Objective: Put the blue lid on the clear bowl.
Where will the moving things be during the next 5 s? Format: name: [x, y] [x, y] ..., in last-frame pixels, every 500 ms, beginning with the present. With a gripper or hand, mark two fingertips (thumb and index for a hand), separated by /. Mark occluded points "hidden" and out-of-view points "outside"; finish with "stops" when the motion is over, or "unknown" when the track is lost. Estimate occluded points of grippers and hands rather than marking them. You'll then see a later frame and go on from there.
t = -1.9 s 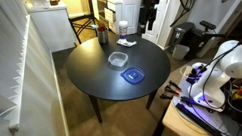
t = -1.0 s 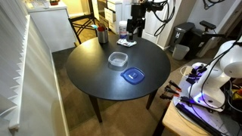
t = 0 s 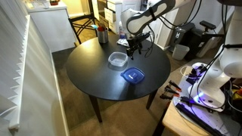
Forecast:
gripper: [140, 54]/[133, 59] [138, 56]/[131, 61] [136, 56]/[129, 61] [131, 62]/[124, 66] [131, 66]/[125, 71] [132, 65]/[126, 70] [138, 62]/[132, 67] [142, 66]/[136, 71] [142, 65]/[137, 71] [142, 63]/[137, 69] [138, 64]/[135, 70]

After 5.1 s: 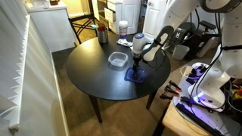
blue plastic lid: [135, 75] [136, 76] [138, 76] [139, 76] [142, 76] [142, 75] [140, 71] [136, 62] [132, 53] [131, 47] [131, 45]
human hand: outside outside outside outside outside outside outside outside outside [229, 11]/[224, 14] [224, 12]/[219, 15]
gripper: [138, 64]/[135, 70] [136, 65]/[134, 71] [136, 65]/[136, 72] [138, 67]/[138, 71] [140, 68]/[140, 69] [142, 68]/[142, 68] [141, 63]/[141, 64] [138, 53]/[137, 53] [135, 42]/[134, 43] [133, 40]/[132, 40] [135, 40]/[135, 40]

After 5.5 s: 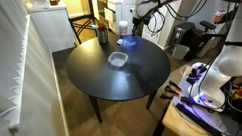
blue plastic lid: [131, 43] [126, 40] [125, 43] [125, 44] [125, 44] [121, 47] [117, 51] [115, 55] [115, 56] stops
gripper: [134, 35]/[134, 36] [128, 32]/[128, 33] [126, 36]/[126, 36] [126, 37]/[126, 37] [126, 37]/[126, 38] [122, 40]/[122, 41] [118, 44]/[118, 45] [116, 49]/[116, 50] stops

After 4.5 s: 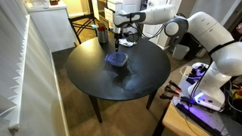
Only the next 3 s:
gripper: [117, 51]/[117, 52] [117, 50]/[116, 51] [116, 47]/[115, 49] [112, 44]/[111, 47] [110, 40]/[110, 44] [110, 44]/[109, 47] [108, 47]/[108, 48]

